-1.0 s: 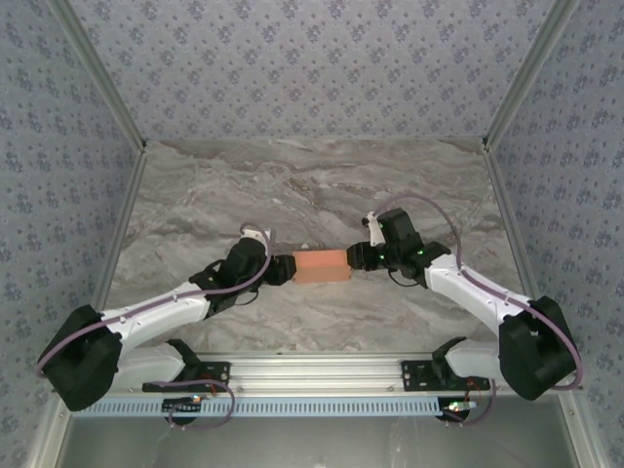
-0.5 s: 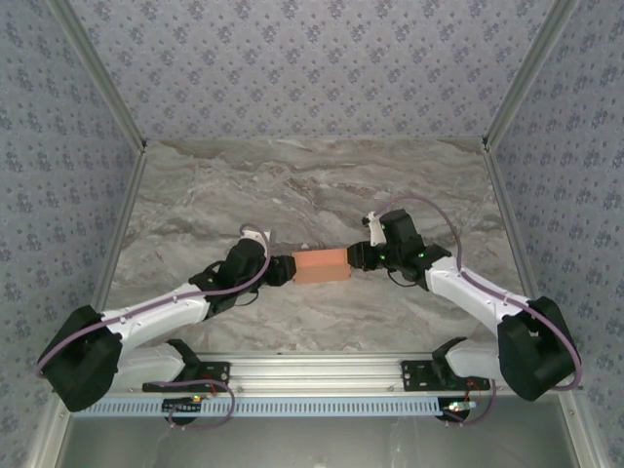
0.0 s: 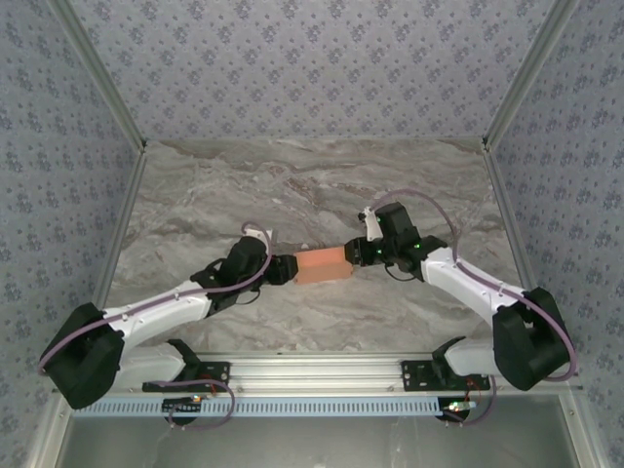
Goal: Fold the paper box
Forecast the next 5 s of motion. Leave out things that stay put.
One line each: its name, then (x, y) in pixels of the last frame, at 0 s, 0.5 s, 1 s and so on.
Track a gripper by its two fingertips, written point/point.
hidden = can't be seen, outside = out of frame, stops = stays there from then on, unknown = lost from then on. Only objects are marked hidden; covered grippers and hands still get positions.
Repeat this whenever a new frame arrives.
orange paper box: (324, 264) (324, 264) (323, 262) (322, 257) (319, 235) (317, 224) (315, 227) (314, 230) (313, 230) (318, 212) (320, 208)
robot's left gripper: (282, 262)/(296, 262) (282, 250)/(302, 249) (286, 263)/(303, 260) (292, 256)/(307, 253) (287, 222)/(303, 220) (286, 233)/(302, 231) (282, 237)/(301, 235) (269, 235)/(290, 232) (281, 230)/(297, 226) (289, 213)/(305, 210) (288, 202)/(308, 198)
robot's right gripper: (346, 252)/(354, 250) (345, 242)/(361, 239) (340, 253)/(354, 252) (340, 247)/(351, 246) (334, 220)/(344, 219) (332, 229)/(343, 228) (335, 238)/(350, 236) (341, 234)/(358, 230) (328, 227)/(343, 226) (329, 206)/(342, 206) (339, 200)/(358, 199)

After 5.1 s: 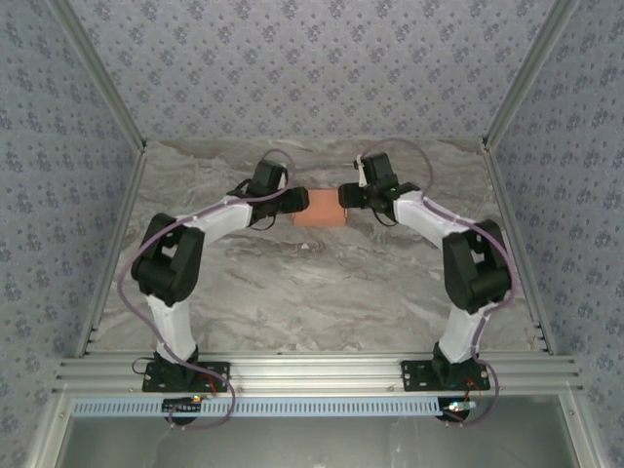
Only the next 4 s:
robot's left gripper: (283, 201)/(304, 198) (224, 219)/(259, 220) (173, 234)/(210, 229) (170, 235)/(203, 229) (181, 226)/(213, 223) stops
robot's right gripper: (345, 195)/(366, 193) (389, 204)/(427, 200) (427, 236)/(464, 241) (420, 225)/(455, 228) stops

